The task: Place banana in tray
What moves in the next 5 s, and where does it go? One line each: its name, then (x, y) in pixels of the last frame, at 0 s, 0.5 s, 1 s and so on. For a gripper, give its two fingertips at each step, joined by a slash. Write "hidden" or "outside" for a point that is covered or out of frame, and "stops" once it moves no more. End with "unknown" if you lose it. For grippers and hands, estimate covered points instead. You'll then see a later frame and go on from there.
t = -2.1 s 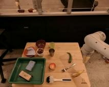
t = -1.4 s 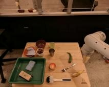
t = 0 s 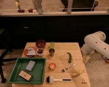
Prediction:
robot's right gripper: (84, 62)/(81, 50) (84, 62)/(81, 50) (86, 65)/(82, 53) (87, 67)/(84, 54) (88, 69)/(87, 56) (88, 68)/(87, 56) (86, 69)/(83, 57) (86, 70)/(82, 59) (87, 73)/(83, 62) (86, 75)/(82, 63) (86, 76)/(83, 64)

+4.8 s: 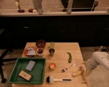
yellow banana: (78, 74) (78, 74) (78, 74) (77, 73) (76, 73) (76, 72) (75, 71) (75, 71) (70, 70) (64, 71) (65, 71)
robot's right gripper: (86, 76)/(82, 64) (85, 76)/(82, 64) (84, 77)/(81, 65) (84, 77)/(80, 66) (82, 74)/(80, 69) (82, 72)/(82, 71) (82, 71)/(82, 70) (81, 70)/(81, 69) (76, 69)/(76, 68) (70, 68)/(69, 67) (70, 68)/(69, 67)

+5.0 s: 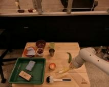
yellow banana: (65, 71) (63, 71) (55, 71) (48, 71) (41, 72) (37, 73) (35, 73) (34, 72) (33, 70) (33, 69) (34, 68)
robot's right gripper: (70, 68)/(69, 67) (69, 68)/(68, 67) (60, 67)/(59, 66) (52, 66)/(51, 65) (46, 66)/(45, 66) (40, 67)/(39, 67) (40, 67)/(39, 67) (39, 66)/(38, 66) (35, 65)/(35, 64) (36, 63)/(35, 63) (37, 62)/(36, 62)

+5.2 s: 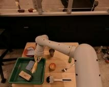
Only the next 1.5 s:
robot's right gripper: (37, 62)/(36, 61) (37, 61)/(36, 61) (40, 62)/(33, 60) (42, 63)/(30, 59)

